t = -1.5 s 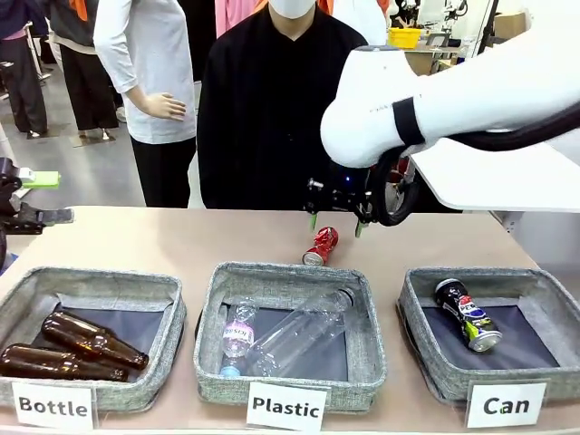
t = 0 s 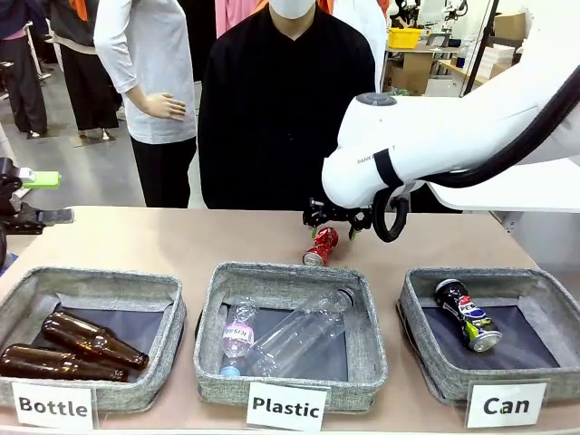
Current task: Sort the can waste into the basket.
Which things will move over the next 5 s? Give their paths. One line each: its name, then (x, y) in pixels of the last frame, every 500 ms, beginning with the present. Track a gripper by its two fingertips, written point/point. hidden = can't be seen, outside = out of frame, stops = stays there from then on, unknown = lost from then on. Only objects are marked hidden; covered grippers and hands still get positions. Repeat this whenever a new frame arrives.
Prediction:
crushed red can: (321, 247) (323, 247) (325, 247) (328, 246) (330, 242) (353, 213) (423, 246) (503, 296) (504, 322) (486, 342) (475, 353)
robot's right gripper: (348, 240)/(313, 236) (344, 253)/(309, 251) (329, 254)/(324, 254) (333, 255)/(321, 255) (333, 252)/(323, 251) (353, 220)/(342, 220) (416, 254)/(406, 258) (505, 305)/(494, 312) (527, 308)/(515, 312) (526, 298)/(502, 307) (530, 293)/(487, 303)

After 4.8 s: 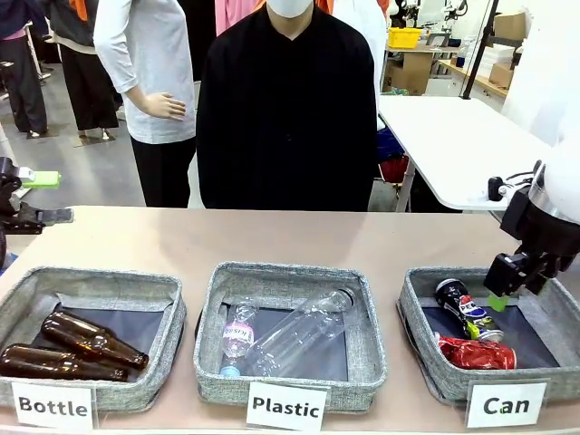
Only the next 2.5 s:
robot's right gripper: (531, 294)/(495, 306) (496, 286)/(462, 277) (481, 255)/(490, 208) (474, 245)/(490, 194) (478, 247)/(491, 197) (478, 247)/(492, 197)

